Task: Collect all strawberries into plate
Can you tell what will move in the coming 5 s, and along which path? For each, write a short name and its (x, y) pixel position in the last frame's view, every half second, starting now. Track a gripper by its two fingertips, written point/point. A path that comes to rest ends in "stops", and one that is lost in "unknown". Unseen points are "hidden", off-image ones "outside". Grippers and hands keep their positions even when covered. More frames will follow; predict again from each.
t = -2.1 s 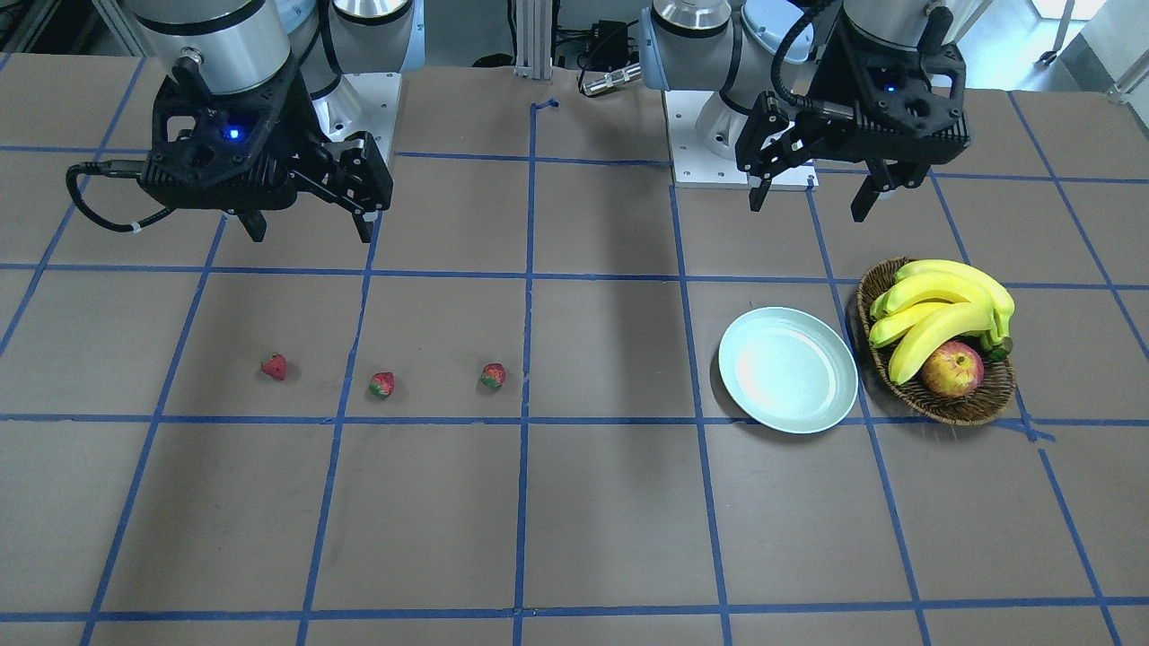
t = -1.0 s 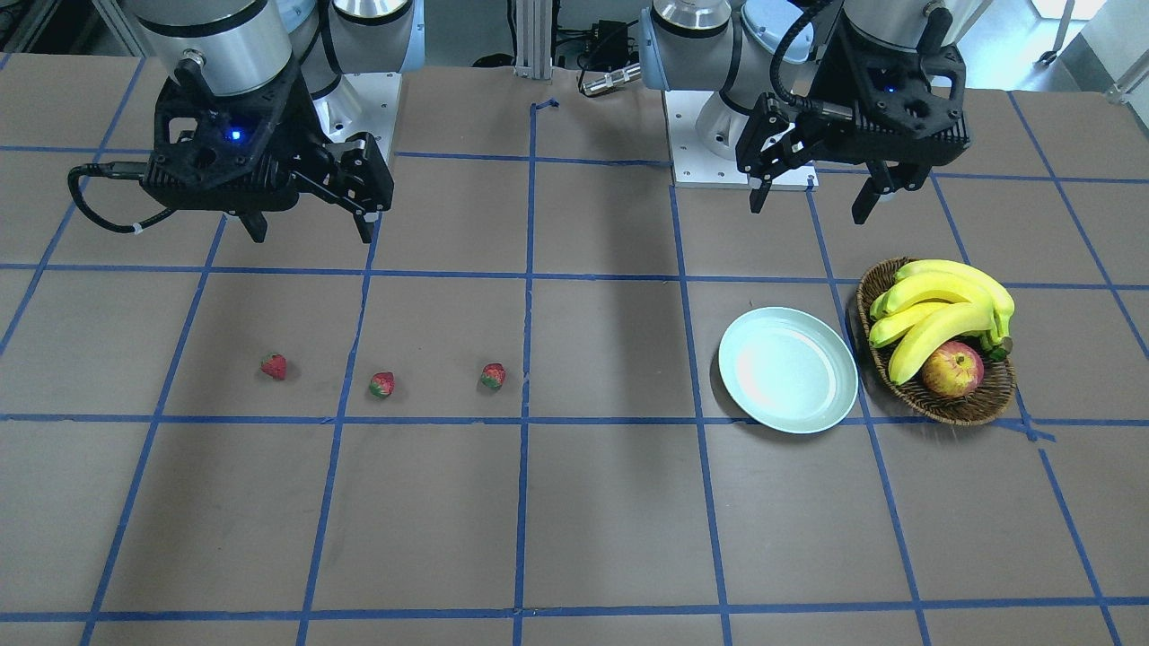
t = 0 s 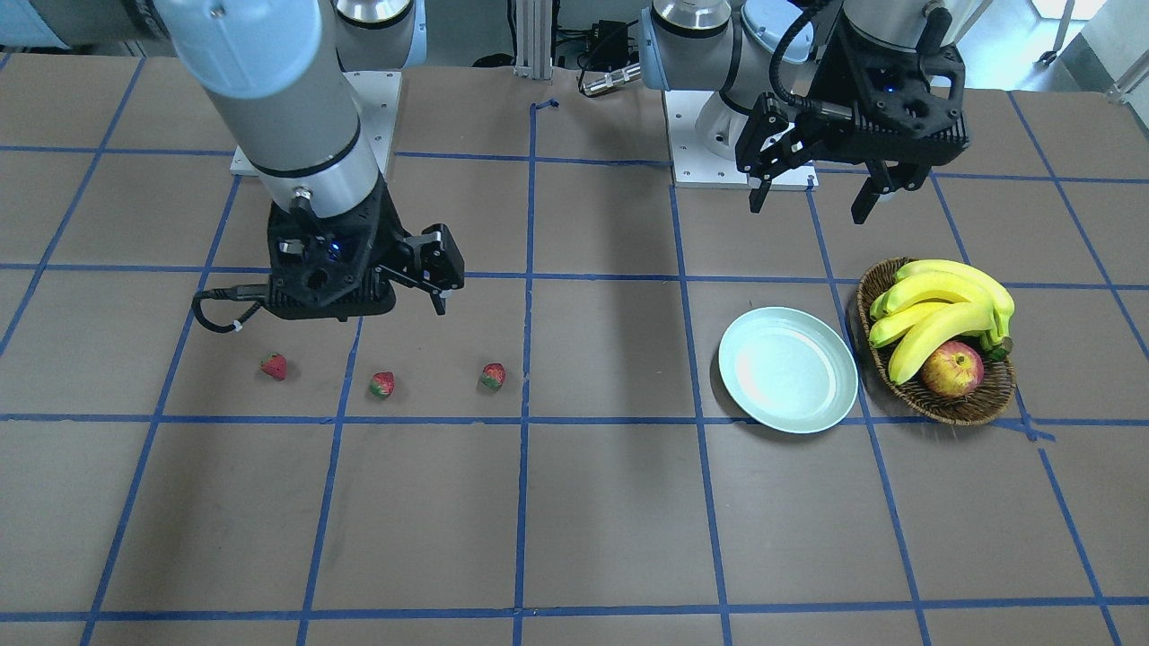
red strawberry: (492, 375) (492, 375) (492, 375) (492, 375) (492, 375) hidden hidden (628, 398) stops
robot's left gripper: (851, 218)/(758, 208) (852, 217)/(758, 208) (851, 217)/(757, 208) (852, 217)/(758, 207) (851, 216)/(758, 207) (852, 216)/(758, 206) (853, 216)/(759, 206) (854, 215)/(759, 205) (854, 212)/(760, 202) (836, 246)/(746, 235) (755, 371)/(682, 358)
robot's right gripper: (436, 304)/(346, 309) (483, 361)/(404, 360) (498, 373)/(432, 367) (516, 379)/(457, 372) (508, 378)/(486, 377) (560, 368)/(539, 369) (609, 363)/(587, 364) (600, 360)/(547, 361) (490, 373)/(424, 369) (424, 375)/(359, 368) (417, 381)/(357, 373)

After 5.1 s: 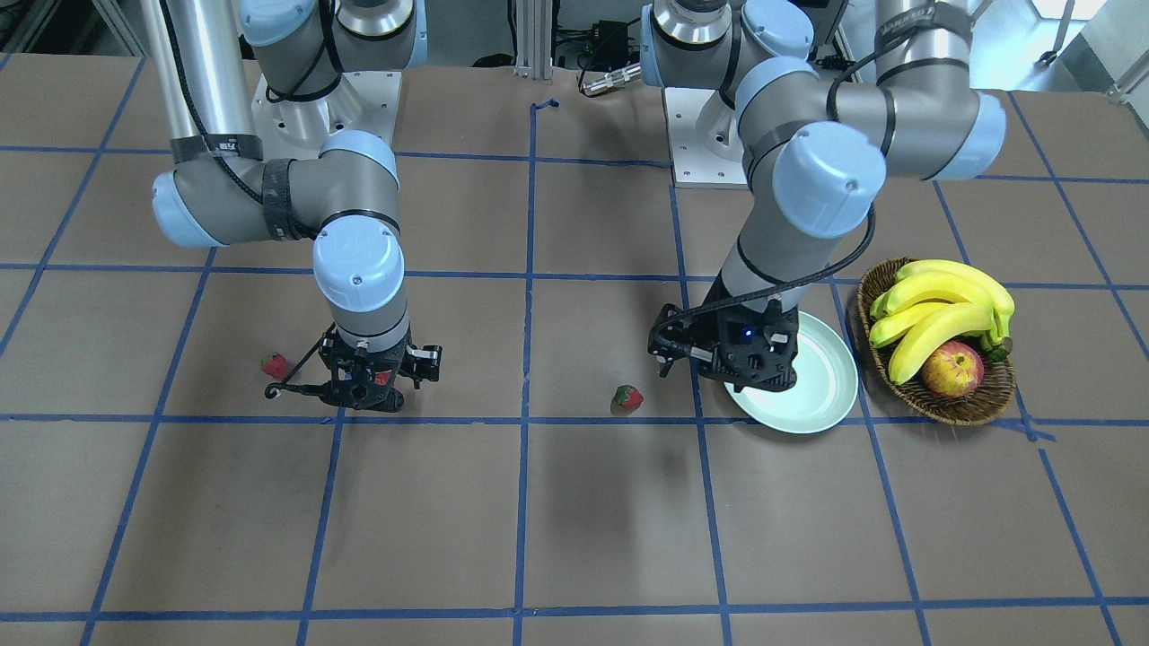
red strawberry: (628, 398) (628, 398) hidden hidden hidden (756, 406) hidden hidden (801, 377) stops
red strawberry: (381, 384) (381, 384) (418, 376) (478, 364) (539, 352) stops
robot's left gripper: (734, 385)/(665, 372) (675, 415)/(615, 399) (658, 410)/(602, 394) (644, 406)/(607, 396) (654, 408)/(628, 401) (739, 414)/(712, 407) (790, 408)/(763, 399) (800, 398)/(773, 388) (816, 400)/(760, 381) (715, 377)/(649, 366) (603, 362)/(541, 352)
robot's right gripper: (416, 381)/(360, 374) (402, 381)/(376, 378) (433, 380)/(412, 377) (531, 353)/(510, 352) (559, 344)/(538, 343) (580, 341)/(527, 339) (550, 350)/(488, 348) (426, 355)/(359, 352) (311, 362)/(241, 365) (307, 366)/(244, 371) (297, 369)/(266, 371)

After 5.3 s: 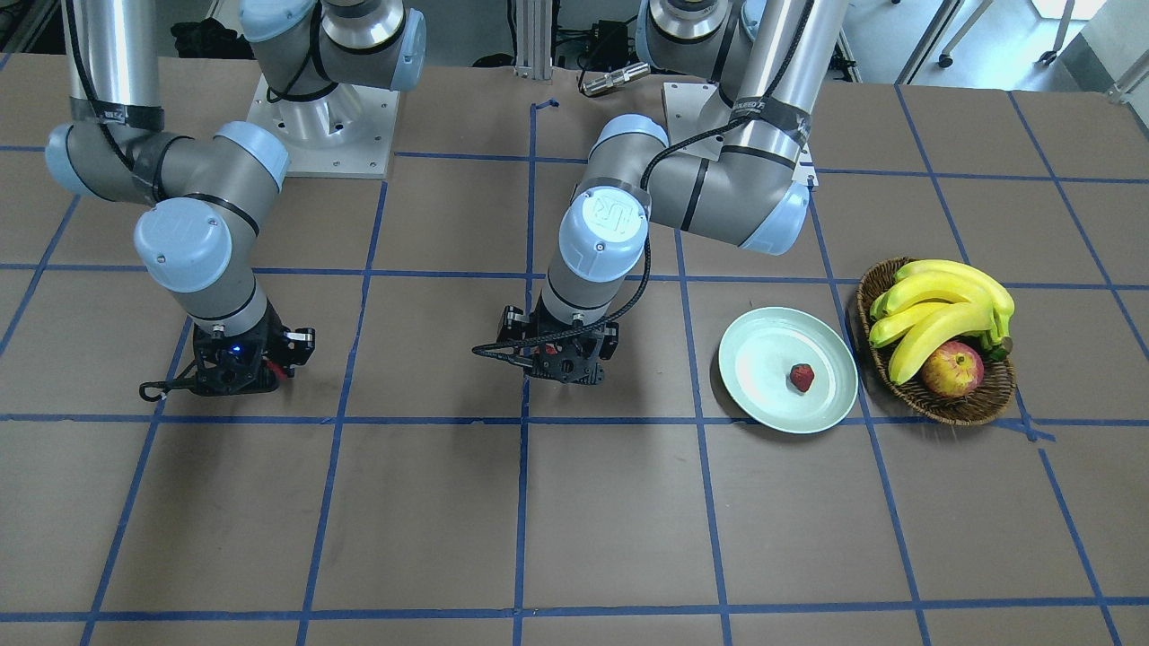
red strawberry: (544, 357) hidden hidden hidden hidden hidden (785, 375) (777, 406) (772, 405) (767, 395) (765, 391)
red strawberry: (275, 366) (302, 363) (329, 360) (387, 355) (475, 348) (561, 341) (597, 339) (585, 336) hidden hidden hidden
robot's left gripper: (578, 361)/(518, 353) (567, 362)/(515, 356) (553, 358)/(529, 356) (568, 357)/(547, 356) (667, 369)/(645, 368) (768, 376)/(746, 373) (793, 378)/(770, 374) (816, 381)/(761, 372) (776, 373)/(719, 363) (660, 357)/(603, 349) (591, 342)/(543, 336)
robot's right gripper: (289, 371)/(267, 372) (286, 371)/(262, 372) (325, 362)/(301, 364) (390, 356)/(367, 357) (475, 355)/(453, 355) (575, 341)/(554, 341) (610, 334)/(587, 333) (612, 331)/(549, 331) (500, 333)/(428, 334) (374, 295)/(286, 290) (313, 261)/(214, 253)

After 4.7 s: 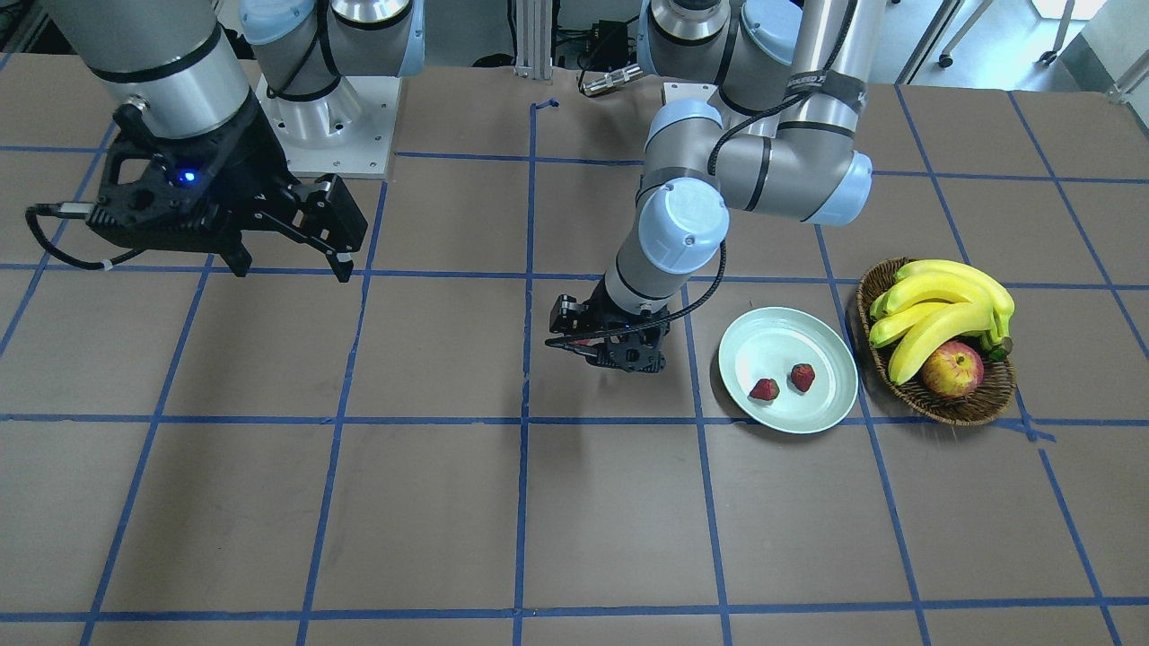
red strawberry: hidden hidden (582, 336) hidden hidden hidden hidden (774, 370) (757, 368) (740, 366) (738, 366)
robot's left gripper: (621, 348)/(565, 341) (587, 339)/(540, 334) (597, 339)/(556, 335) (589, 340)/(568, 339) (647, 364)/(625, 362) (772, 390)/(748, 386) (810, 378)/(787, 375) (811, 369)/(773, 363) (826, 368)/(771, 360) (814, 307)/(745, 300) (823, 232)/(731, 226)
robot's right gripper: (341, 272)/(247, 267) (311, 260)/(211, 251) stops

